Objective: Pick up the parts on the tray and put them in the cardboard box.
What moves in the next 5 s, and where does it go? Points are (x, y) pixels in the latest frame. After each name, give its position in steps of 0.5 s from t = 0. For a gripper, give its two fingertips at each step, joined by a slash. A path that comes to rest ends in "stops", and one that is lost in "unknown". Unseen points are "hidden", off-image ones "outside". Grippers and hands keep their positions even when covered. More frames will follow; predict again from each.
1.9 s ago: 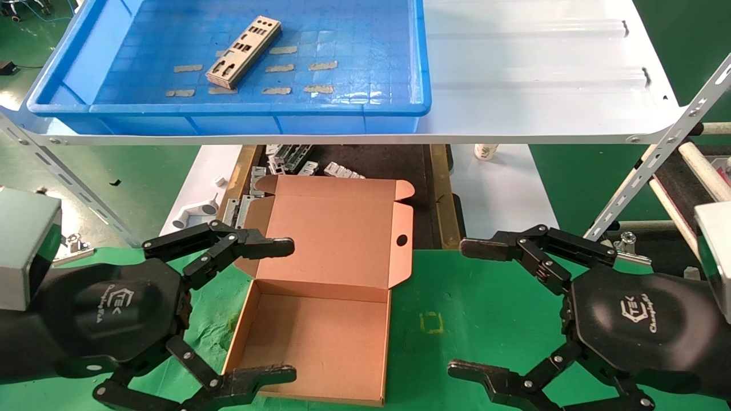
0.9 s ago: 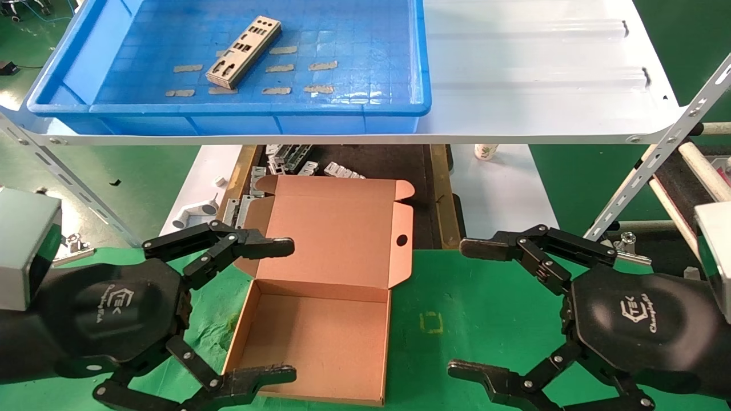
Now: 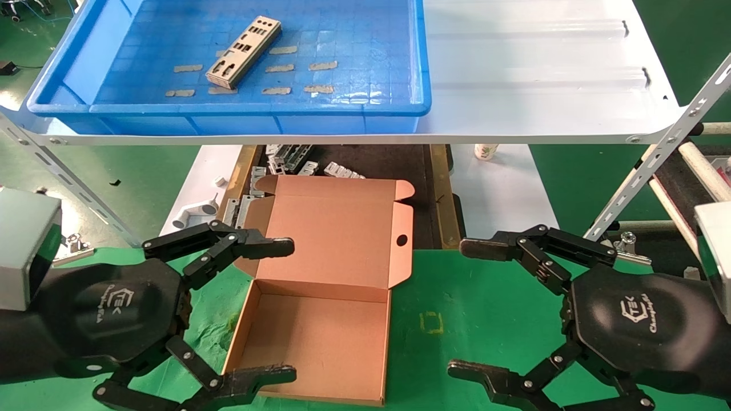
metal I/O shield plate: (243, 50) (243, 50) (243, 50) (243, 50) (243, 50) (243, 50) (243, 47) (239, 33) (248, 22) (296, 158) (311, 313)
left gripper: (294, 245)/(296, 373) (295, 127)/(322, 210) (258, 59)/(299, 104) (226, 17)/(277, 39) (216, 19)/(265, 37) (229, 26)/(264, 39) (238, 29)/(263, 37) (234, 16)/(259, 23) (256, 4)/(276, 11) (297, 135)/(303, 170) (322, 294)/(319, 332)
right gripper: (460, 247)/(448, 368) (458, 249)/(445, 364) (446, 265)/(437, 340) (437, 281)/(432, 317) (435, 293)/(433, 304) stops

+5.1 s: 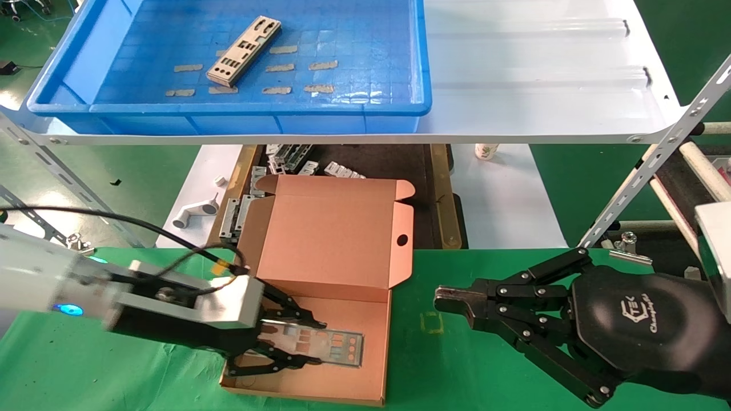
left gripper: (326, 325)/(322, 362) (333, 325)/(330, 356) (333, 300)/(331, 348) (333, 280)/(335, 347) (330, 259)/(337, 340) (319, 243)/(328, 336) (302, 241)/(307, 355) (292, 248)/(292, 382) (293, 247)/(294, 377) stops
right gripper: (435, 296)/(434, 301) (435, 296)/(434, 301) (435, 296)/(434, 301) (435, 292)/(433, 305) (437, 277)/(431, 321) (450, 257)/(437, 351) (459, 247)/(447, 366) stops

